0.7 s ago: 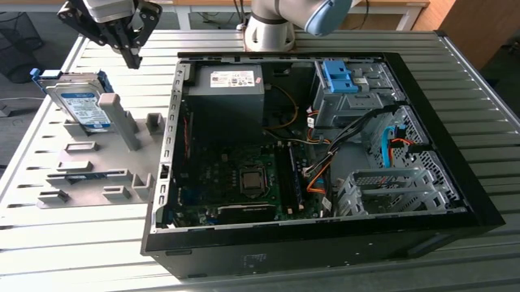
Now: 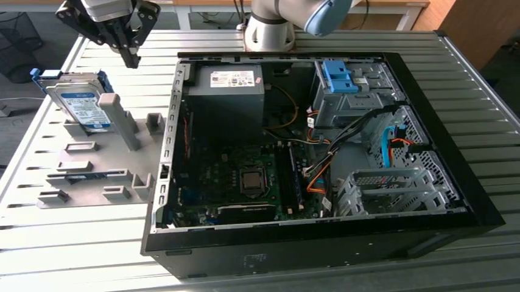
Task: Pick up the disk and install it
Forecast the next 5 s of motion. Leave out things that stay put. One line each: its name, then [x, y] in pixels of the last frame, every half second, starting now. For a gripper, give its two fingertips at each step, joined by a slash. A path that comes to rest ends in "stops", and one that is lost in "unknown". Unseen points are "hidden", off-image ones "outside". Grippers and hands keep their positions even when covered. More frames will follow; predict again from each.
black robot gripper: [129, 67]/[135, 67] [129, 67]/[135, 67] [128, 66]/[134, 66] [126, 66]/[132, 66] [124, 65]/[130, 65] [122, 64]/[128, 64] [120, 64]/[126, 64] [118, 64]/[124, 64] stops

